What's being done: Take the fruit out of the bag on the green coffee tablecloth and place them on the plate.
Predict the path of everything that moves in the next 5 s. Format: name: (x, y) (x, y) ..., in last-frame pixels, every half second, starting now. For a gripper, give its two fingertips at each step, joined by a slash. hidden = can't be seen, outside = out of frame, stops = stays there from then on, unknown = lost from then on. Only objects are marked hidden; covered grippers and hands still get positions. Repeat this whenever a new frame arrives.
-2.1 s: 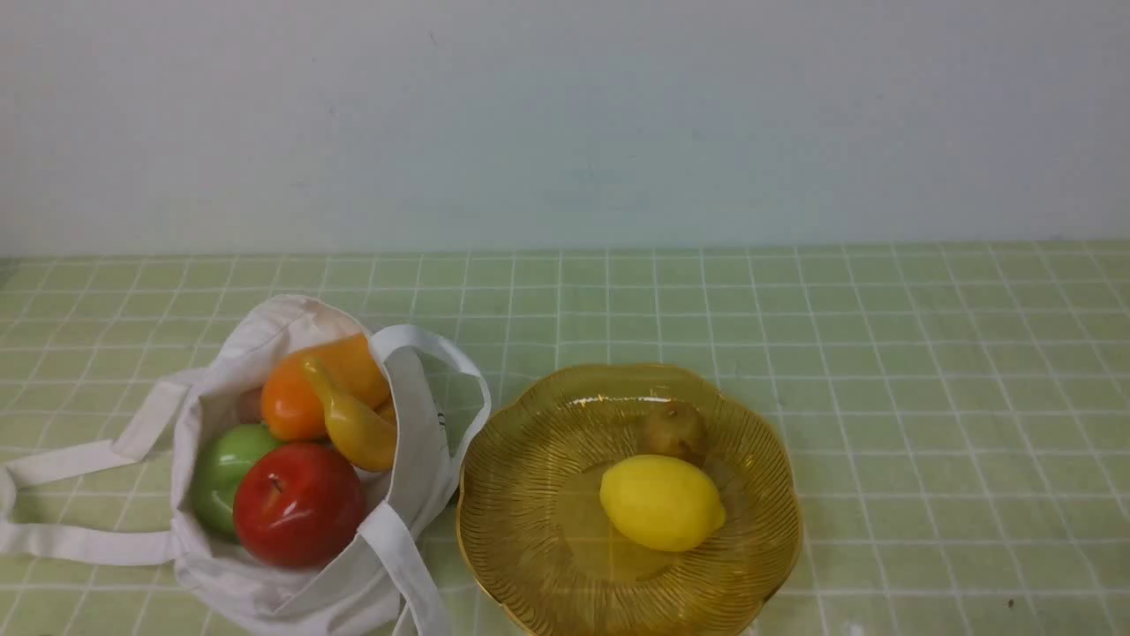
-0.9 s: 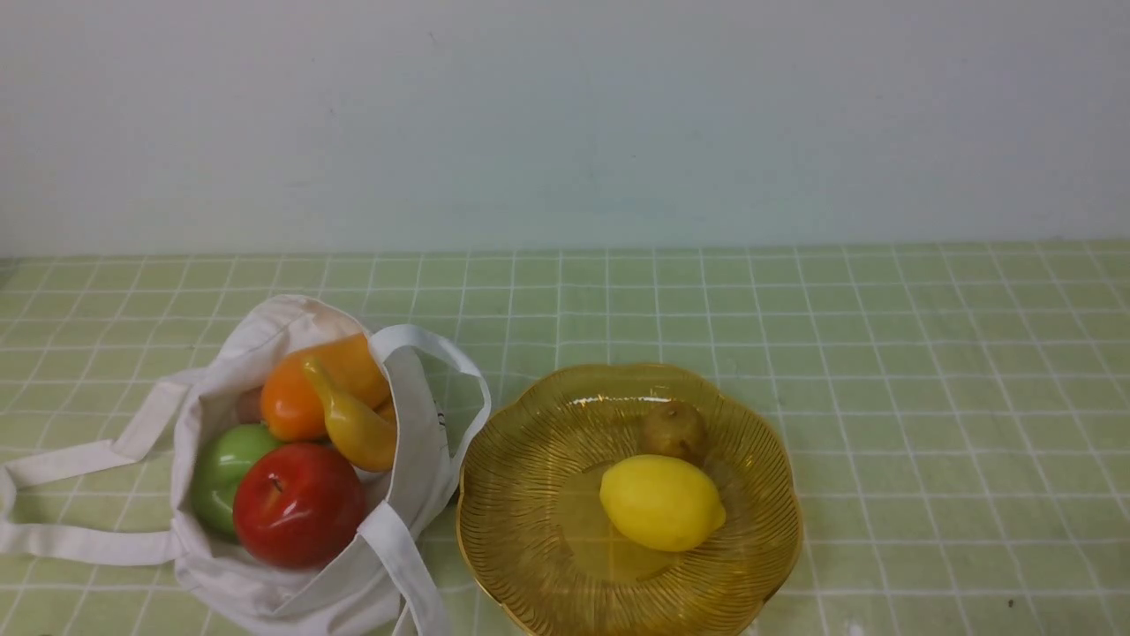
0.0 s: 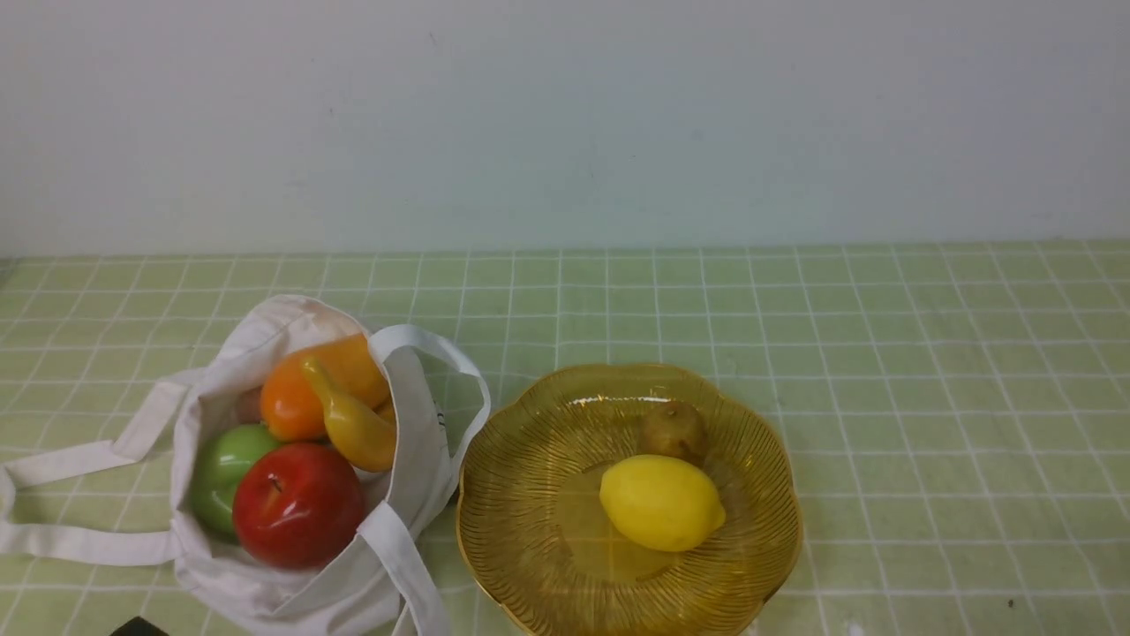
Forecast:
yellow banana: (358, 422) (358, 422) (358, 422) (358, 422) (320, 388) (281, 354) (242, 320) (242, 320) (242, 320) (242, 320) (334, 335)
orange mango: (325, 387) (325, 387) (325, 387) (325, 387) (230, 453) (134, 519) (39, 585) (78, 596) stops
white cloth bag: (307, 470) (307, 470) (307, 470) (307, 470) (309, 439) (311, 409) (313, 378) stops
red apple: (298, 505) (298, 505) (298, 505) (298, 505) (295, 476) (291, 448) (288, 419) stops
green apple: (244, 481) (244, 481) (244, 481) (244, 481) (247, 453) (251, 426) (254, 399) stops
pink peach: (268, 408) (268, 408) hidden (268, 408) (275, 380) (282, 353) (290, 325) stops
robot's left gripper: outside (150, 548)/(150, 548) (230, 412)/(290, 412) (301, 372)/(363, 372) (317, 379)/(328, 380) (182, 199)/(196, 202) (194, 245)/(207, 247) (194, 246)/(207, 248) (194, 246)/(207, 248) (194, 246)/(207, 248) (225, 266)/(237, 267)

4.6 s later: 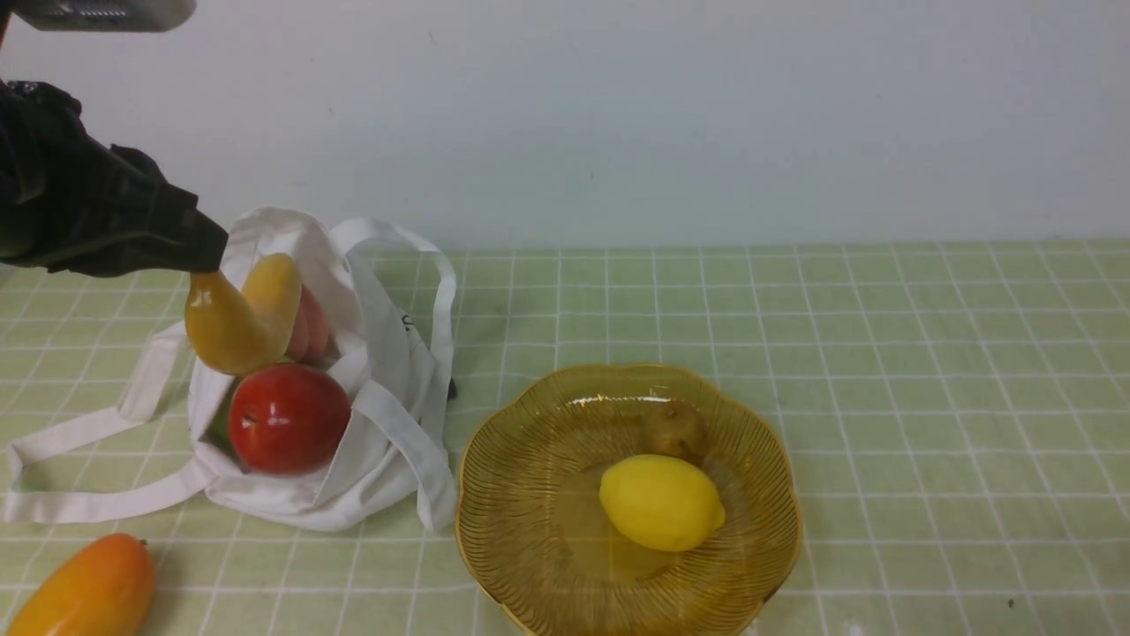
yellow banana: (242, 320) (357, 338) (474, 387) (550, 481) (579, 524) (597, 530) (614, 535) stops
robot's left gripper: (194, 245)/(207, 248) (248, 265)/(260, 265) (452, 343)/(463, 347) (555, 402)/(568, 414) (529, 409)/(598, 465) (453, 344)/(466, 357) (210, 554)/(210, 554) (244, 628)/(244, 628) (221, 632)/(221, 632) outside outside

